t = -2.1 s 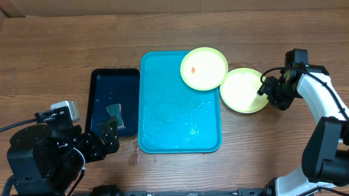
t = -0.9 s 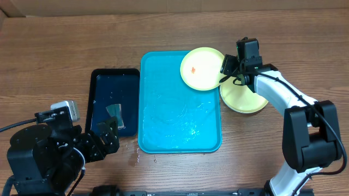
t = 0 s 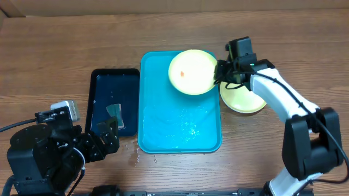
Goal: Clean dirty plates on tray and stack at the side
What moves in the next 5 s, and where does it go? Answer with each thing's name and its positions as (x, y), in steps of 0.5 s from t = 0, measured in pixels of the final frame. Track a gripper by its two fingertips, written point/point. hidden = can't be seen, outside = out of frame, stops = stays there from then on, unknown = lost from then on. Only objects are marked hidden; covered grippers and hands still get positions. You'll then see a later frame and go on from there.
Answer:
yellow-green plate: (193, 72) (174, 93) (176, 97) stops
green sponge: (115, 117) (115, 117) (115, 117) (115, 117) (115, 117) (115, 117) (115, 117) (115, 117) (115, 117) (115, 116) (113, 107)
robot's left gripper: (83, 128)/(116, 119) (83, 128)/(116, 119) (83, 128)/(116, 119) (83, 128)/(116, 119) (83, 128)/(116, 119) (83, 126)/(115, 117) (81, 119)/(113, 111) (101, 117)/(114, 111) (109, 117)/(118, 113) (112, 118)/(120, 115) (116, 116)/(116, 116)
robot's right gripper: (216, 75)/(217, 75) (200, 95)/(200, 95) (200, 100)/(200, 100) (198, 102)/(204, 104) (201, 105)/(202, 105) stops

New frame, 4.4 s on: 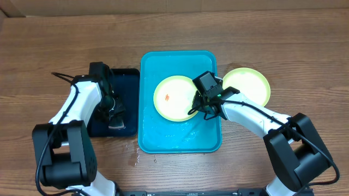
yellow-green plate: (177, 98) (177, 98) (177, 98) (177, 98) (177, 98) (177, 98) (177, 98) (177, 98) (176, 99) (171, 102) (167, 106)
green sponge: (116, 118) (114, 109) (112, 101) (109, 97) (110, 99) (112, 101) (113, 101) (113, 99) (118, 87) (140, 86) (161, 85)
robot's left gripper: (112, 119)/(121, 115) (116, 116)/(116, 116) (111, 99)/(112, 99) (106, 96)/(110, 95) (104, 99)/(113, 97) (106, 102)/(113, 99) (111, 102)/(111, 102) (113, 100)/(113, 100) (116, 89)/(116, 89) (143, 87)/(143, 87) (157, 89)/(158, 89)
robot's right gripper: (202, 106)/(202, 106) (202, 106)/(202, 106) (202, 106)/(202, 106) (202, 106)/(202, 106) (201, 106)/(202, 106) (201, 106)/(203, 106) (201, 106)/(203, 106) (200, 106)/(204, 107) (201, 105)/(201, 105) (196, 108)/(196, 108) (191, 110)/(192, 111)

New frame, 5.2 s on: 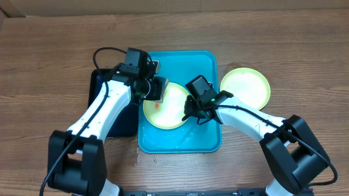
green sponge: (161, 90) (159, 96) (159, 98) (159, 97) (157, 95) (159, 99) (160, 101) (167, 92) (158, 100) (163, 105) (167, 96)
robot's left gripper: (158, 93)/(158, 94) (157, 99)/(157, 99) (156, 102)/(156, 102) (156, 100)/(156, 100) (154, 97)/(154, 97) (157, 101)/(157, 101) (163, 105)/(163, 105) (171, 95)/(171, 95) (155, 105)/(155, 105) (161, 108)/(161, 108) (169, 97)/(169, 97)

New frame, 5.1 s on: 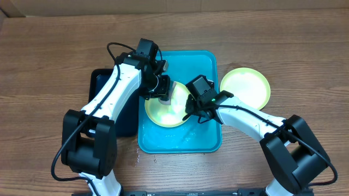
green sponge: (168, 93) (160, 104) (159, 106) (164, 106) (172, 105) (161, 94) (161, 102) (174, 92) (161, 101) (156, 104) (134, 101)
robot's left gripper: (166, 95)/(166, 95) (158, 107)/(160, 107) (156, 110)/(160, 110) (160, 110)/(160, 110) (171, 107)/(171, 107) (159, 98)/(159, 98) (164, 107)/(165, 107) (173, 96)/(173, 96) (157, 107)/(157, 107) (170, 101)/(170, 101) (120, 89)/(120, 89)

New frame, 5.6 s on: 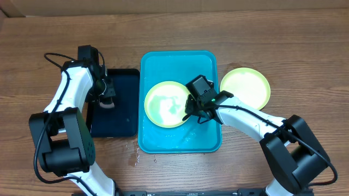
yellow-green plate: (168, 105) (168, 105) (168, 105) (167, 105) (168, 103) (170, 101) (152, 96) (121, 89) (107, 76) (105, 64) (104, 56)
robot's left gripper: (106, 99)/(109, 99) (97, 89)/(110, 86) (96, 74)/(112, 71) (89, 79)/(119, 74) (90, 79)/(119, 73) (90, 79)/(119, 73) (90, 79)/(119, 73) (90, 79)/(119, 73) (89, 78)/(119, 73) (85, 73)/(115, 68) (83, 72)/(114, 67)
robot's right gripper: (193, 109)/(193, 109) (190, 107)/(195, 108) (188, 105)/(194, 106) (190, 107)/(194, 107) (190, 110)/(193, 111) (191, 110)/(191, 110) (184, 89)/(184, 89) (150, 86)/(151, 86) (135, 68)/(135, 68) (135, 52)/(135, 52) (131, 48)/(132, 48)

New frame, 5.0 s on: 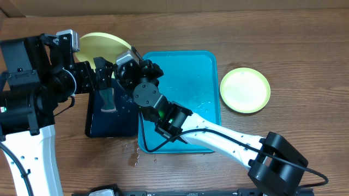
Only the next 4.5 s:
yellow-green plate: (104, 56) (98, 54) (103, 56) (120, 56) (128, 70) (142, 71) (211, 71) (241, 83) (245, 89) (245, 89)
robot's left gripper: (83, 72)/(114, 67) (86, 74)/(116, 68) (85, 76)/(115, 70) (88, 76)/(118, 71) (78, 67)/(109, 59) (73, 69)/(105, 60) stops
robot's right gripper: (131, 48)/(132, 48) (122, 47)/(122, 47) (123, 51)/(123, 51) (149, 50)/(149, 49) (154, 60)/(154, 60) (172, 66)/(172, 66) (242, 74)/(242, 74) (272, 92)/(272, 92) (264, 92)/(276, 101) (259, 89)/(281, 103)

